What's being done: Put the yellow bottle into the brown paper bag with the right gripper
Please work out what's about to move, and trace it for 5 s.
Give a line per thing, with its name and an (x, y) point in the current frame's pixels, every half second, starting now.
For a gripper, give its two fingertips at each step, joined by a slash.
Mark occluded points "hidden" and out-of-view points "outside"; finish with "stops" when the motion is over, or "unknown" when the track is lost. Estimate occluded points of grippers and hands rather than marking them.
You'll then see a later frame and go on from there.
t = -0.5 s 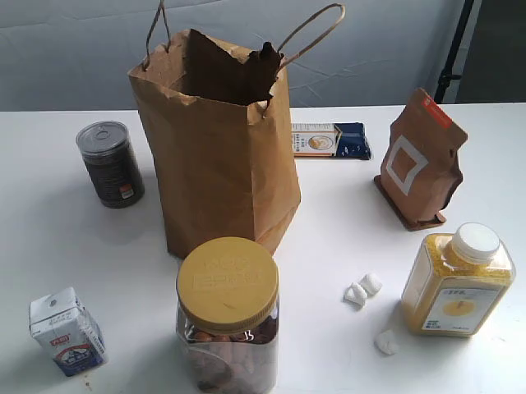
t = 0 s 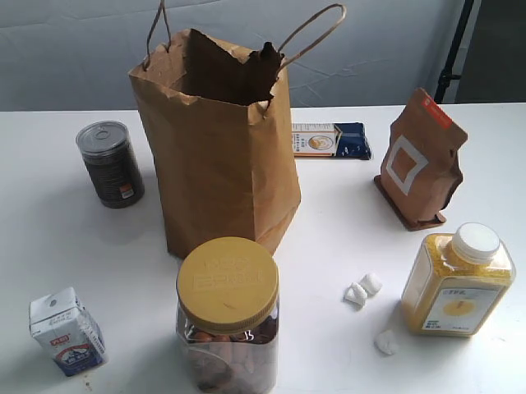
yellow bottle with white cap: (457, 282) (457, 282) (457, 282) (460, 289) (393, 243) (309, 183) (238, 119) (218, 34) (219, 30) (231, 62) hidden
brown paper bag with handles: (219, 148) (219, 148) (219, 148) (219, 148) (219, 148) (219, 148) (219, 148) (219, 148) (219, 148) (223, 150) (229, 159)
robot's right gripper: outside outside (507, 335)/(510, 248) (462, 326)/(460, 269) (436, 293)/(456, 254) (381, 194)/(427, 154) (200, 112)/(260, 63) outside (203, 38)/(242, 5) (193, 40)/outside outside

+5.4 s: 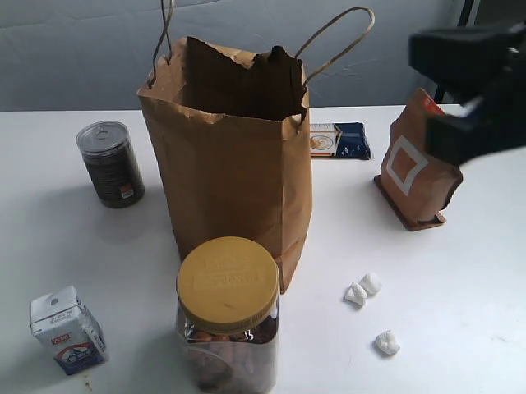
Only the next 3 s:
robot's right gripper: (436, 56)/(436, 56) outside outside outside stops

